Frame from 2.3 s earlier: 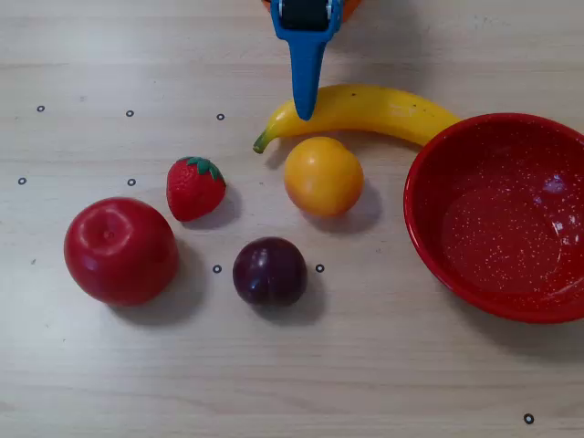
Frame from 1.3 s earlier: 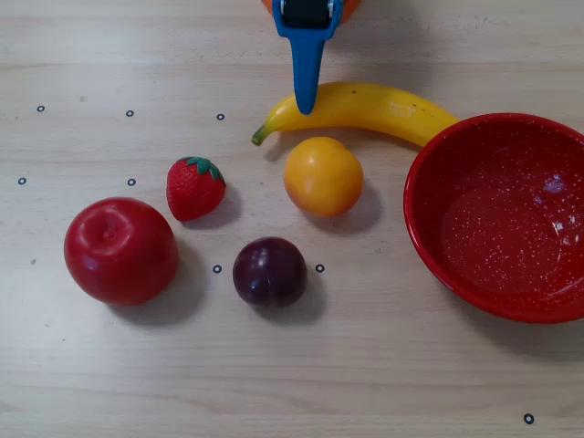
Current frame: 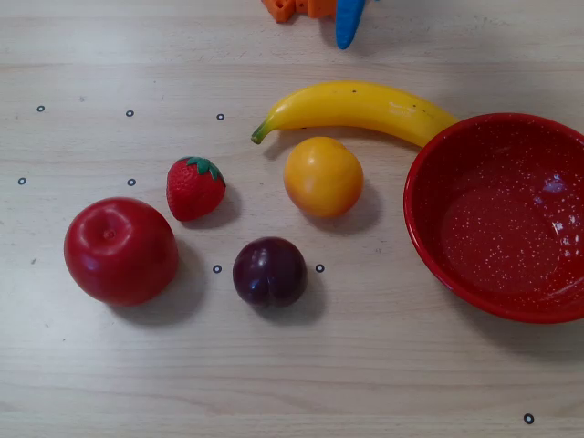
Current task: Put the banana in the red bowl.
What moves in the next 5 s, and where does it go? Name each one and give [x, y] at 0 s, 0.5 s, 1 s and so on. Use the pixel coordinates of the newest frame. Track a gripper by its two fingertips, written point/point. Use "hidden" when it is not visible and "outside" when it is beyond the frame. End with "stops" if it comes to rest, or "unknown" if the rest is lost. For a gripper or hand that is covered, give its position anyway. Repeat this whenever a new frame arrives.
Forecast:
yellow banana: [362, 112] [362, 112] [362, 112] [362, 112] [362, 112] [362, 112] [362, 112] [362, 112] [362, 111] [358, 60] [383, 28]
blue robot gripper: [343, 47]/[343, 42] [347, 78]/[348, 71] [356, 107]/[357, 95] [376, 132]/[378, 96] [375, 155]/[379, 91] [374, 163]/[380, 89] [373, 168]/[380, 88] [370, 157]/[378, 86] [366, 141]/[376, 84] [357, 87]/[368, 35] [385, 55]/[388, 7]

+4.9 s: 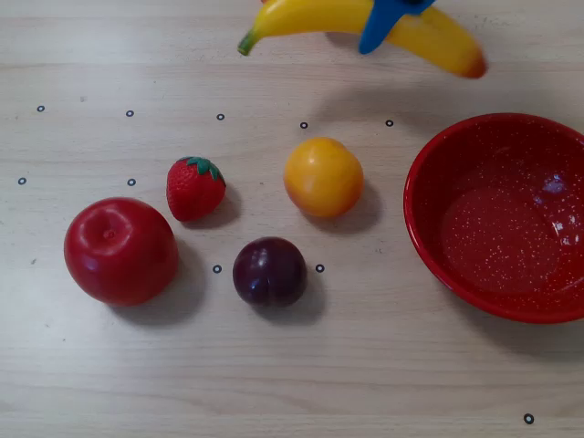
yellow banana: [367, 26] [450, 39] [512, 85] [535, 169] [533, 204] [528, 202] stops
blue robot gripper: [365, 52]/[374, 4] [465, 69]/[445, 22] [540, 112]/[495, 70] [573, 185]/[504, 151] [569, 205]/[496, 185] [515, 178]/[504, 173] [418, 137]/[415, 131] [348, 122]/[348, 116] [331, 122]/[331, 116] [324, 120]/[324, 114] [321, 119]/[321, 113]

